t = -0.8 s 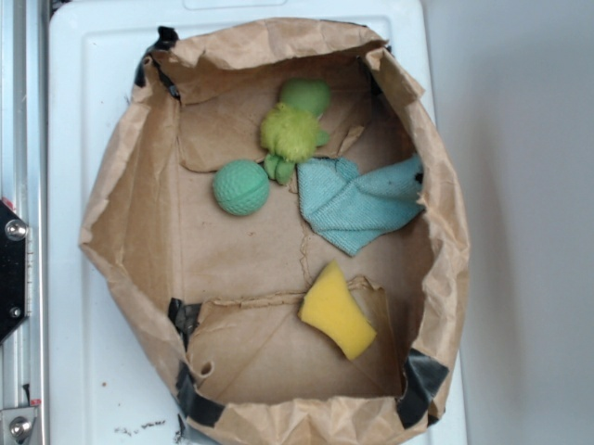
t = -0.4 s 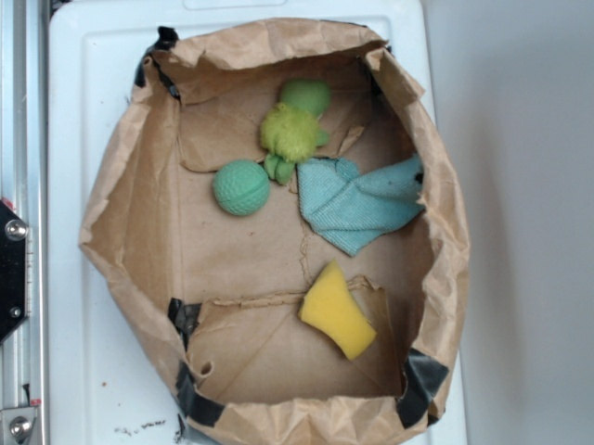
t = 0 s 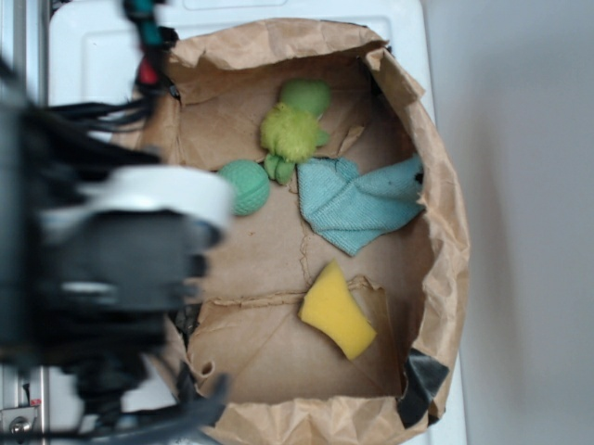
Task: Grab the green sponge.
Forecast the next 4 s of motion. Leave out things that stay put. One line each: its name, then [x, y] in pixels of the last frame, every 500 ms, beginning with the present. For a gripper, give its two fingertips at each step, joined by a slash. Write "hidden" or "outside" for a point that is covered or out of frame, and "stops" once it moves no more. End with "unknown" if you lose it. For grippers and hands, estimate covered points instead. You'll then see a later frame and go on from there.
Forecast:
robot's right gripper: [122, 189]/[136, 318] [267, 148]/[250, 263] [360, 186]/[318, 275] [379, 252]/[334, 335] [376, 288]/[329, 363] [402, 289]/[360, 355] [385, 288]/[358, 334] [351, 206]/[337, 252] [298, 163]/[296, 214]

